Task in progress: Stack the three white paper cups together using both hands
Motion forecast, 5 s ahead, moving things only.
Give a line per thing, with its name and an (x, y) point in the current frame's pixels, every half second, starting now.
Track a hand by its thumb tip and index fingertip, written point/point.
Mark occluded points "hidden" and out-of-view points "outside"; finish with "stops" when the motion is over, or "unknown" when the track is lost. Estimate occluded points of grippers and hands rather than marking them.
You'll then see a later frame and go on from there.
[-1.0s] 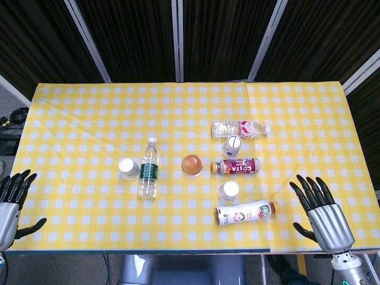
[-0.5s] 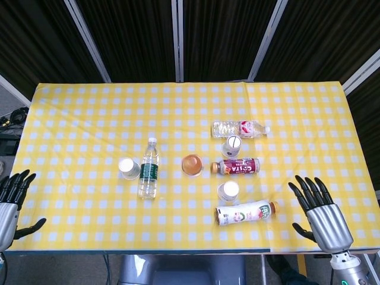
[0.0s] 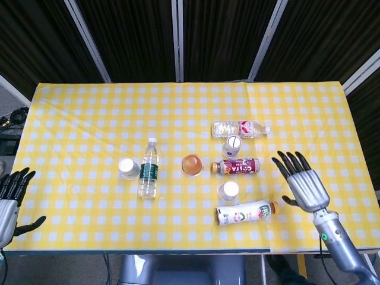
white paper cup with black marking: (232, 147) (232, 147) (232, 147) (229, 147) (218, 157) (217, 175) (226, 186) (229, 190) stops
left robot hand: (45, 217)/(35, 172) (41, 212)/(28, 166) (40, 210)/(27, 165) (41, 209)/(29, 164) (45, 211)/(33, 165) (47, 213)/(36, 167) (47, 213)/(36, 167) (47, 213)/(36, 168) (48, 212)/(38, 167) (57, 202)/(51, 158) (97, 178)/(105, 143)
right robot hand: (283, 197)/(272, 158) (241, 160)/(232, 135) (233, 156)/(225, 132) (230, 152)/(226, 136) (222, 162)/(216, 146) (222, 181)/(212, 166) (231, 192)/(219, 177) (236, 196)/(220, 178) (247, 202)/(223, 172) (276, 201)/(265, 162) (293, 208)/(291, 168)

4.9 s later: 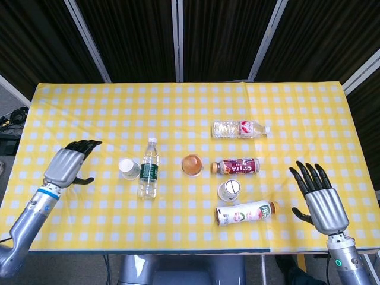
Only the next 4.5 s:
plain white paper cup: (129, 169) (129, 169) (129, 169) (129, 169) (144, 169) (186, 175) (219, 182) (231, 187) stops
left robot hand: (94, 179)/(102, 142) (118, 177)/(129, 153) (122, 175)/(133, 153) (125, 176)/(133, 158) (139, 177)/(148, 161) (180, 183)/(198, 169) (212, 190)/(236, 176) (223, 194)/(252, 177) (223, 191)/(256, 170) (220, 187)/(256, 162)
right robot hand: (292, 208)/(290, 168) (297, 207)/(296, 166) (298, 207)/(297, 166) (298, 207)/(296, 166) (299, 206)/(299, 164) (305, 200)/(309, 158) (311, 196)/(317, 154) (314, 195)/(321, 152) stops

